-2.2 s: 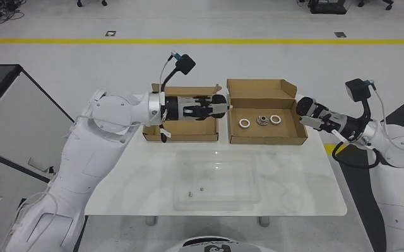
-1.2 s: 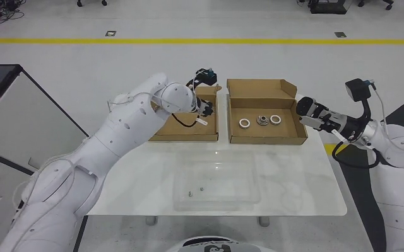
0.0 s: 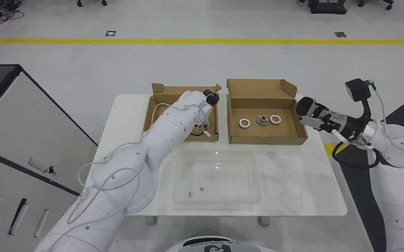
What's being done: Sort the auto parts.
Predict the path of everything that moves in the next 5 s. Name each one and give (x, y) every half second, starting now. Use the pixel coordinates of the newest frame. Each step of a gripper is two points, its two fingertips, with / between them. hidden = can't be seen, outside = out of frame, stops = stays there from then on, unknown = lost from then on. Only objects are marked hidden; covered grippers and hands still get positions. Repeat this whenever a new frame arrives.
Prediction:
left gripper: (206, 122)/(203, 119) (207, 123)/(200, 119) (210, 118)/(199, 112) (214, 109)/(204, 102) (225, 109)/(211, 100) (227, 126)/(215, 118) (221, 149)/(210, 141) (216, 173)/(205, 165) (210, 187)/(202, 180) (207, 190)/(201, 184) (204, 191)/(200, 186)

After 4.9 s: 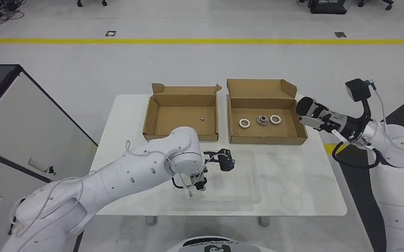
small silver bolt: hidden hidden hidden hidden hidden hidden hidden (232, 133) (212, 108) (172, 95) (136, 86)
left gripper: (205, 190)/(200, 186) (203, 192)/(199, 188) (201, 192)/(199, 189) (202, 191)/(201, 190) (204, 186)/(203, 185) (207, 174)/(205, 173) (227, 154)/(225, 152) (231, 133)/(230, 130) (211, 109)/(211, 107) (169, 96)/(172, 94) (132, 89)/(138, 86)

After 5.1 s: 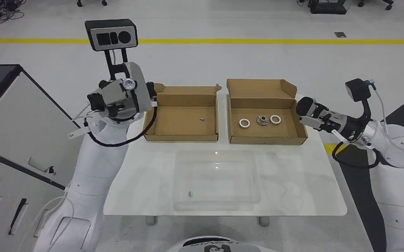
small silver bolt: (129, 84) (166, 88) (139, 88) (172, 94) (140, 99) (130, 103) (137, 103) (151, 101) (185, 104) (208, 113) (205, 116)
left gripper: (125, 87)/(131, 84) (162, 90)/(167, 88) (135, 90)/(141, 87) (168, 96)/(173, 93) (136, 101)/(143, 98) (126, 105)/(133, 101) (133, 105)/(140, 102) (147, 102)/(153, 99) (182, 105)/(184, 103) (206, 113)/(205, 111) (204, 116)/(202, 114)

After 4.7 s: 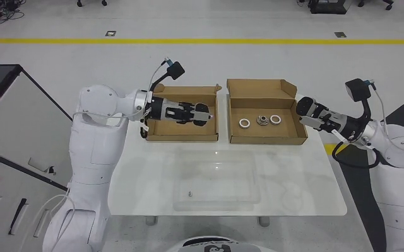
small silver bolt: (211, 117) (201, 115) (195, 114) hidden hidden hidden hidden hidden hidden hidden (177, 125)
left gripper: (210, 117)/(208, 115) (200, 115)/(198, 113) (192, 112)/(190, 110) (185, 113)/(182, 112) (181, 120)/(178, 118) (181, 124)/(177, 122) (189, 121)/(182, 118) (197, 119)/(187, 114) (203, 128)/(192, 123) (206, 156)/(194, 151) (210, 184)/(197, 179)

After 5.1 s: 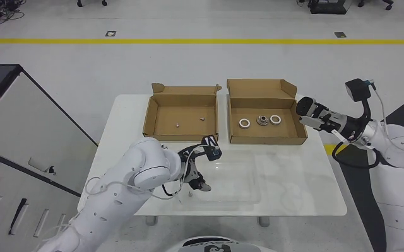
flat-head silver bolt: (190, 193) hidden hidden hidden hidden hidden hidden hidden hidden hidden (220, 132)
left gripper: (210, 190)/(198, 185) (203, 193)/(193, 187) (195, 195)/(189, 189) (192, 198)/(188, 193) (192, 198)/(190, 194) (193, 196)/(191, 193) (193, 192)/(191, 190) (193, 188)/(192, 187) (194, 183)/(193, 182) (213, 157)/(213, 155) (216, 133)/(218, 131)

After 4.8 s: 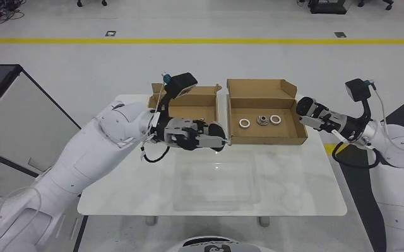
flat-head silver bolt: (227, 141) (209, 118) (192, 103) (176, 93) (182, 100) (176, 107) (159, 103) (146, 98) (166, 97) (213, 94) (222, 90)
left gripper: (224, 142)/(225, 139) (204, 120)/(207, 118) (186, 106)/(191, 104) (169, 96)/(176, 94) (176, 103)/(183, 101) (170, 109)/(177, 107) (153, 107)/(161, 104) (142, 102)/(149, 100) (161, 100)/(167, 98) (209, 95)/(211, 94) (220, 91)/(218, 90)

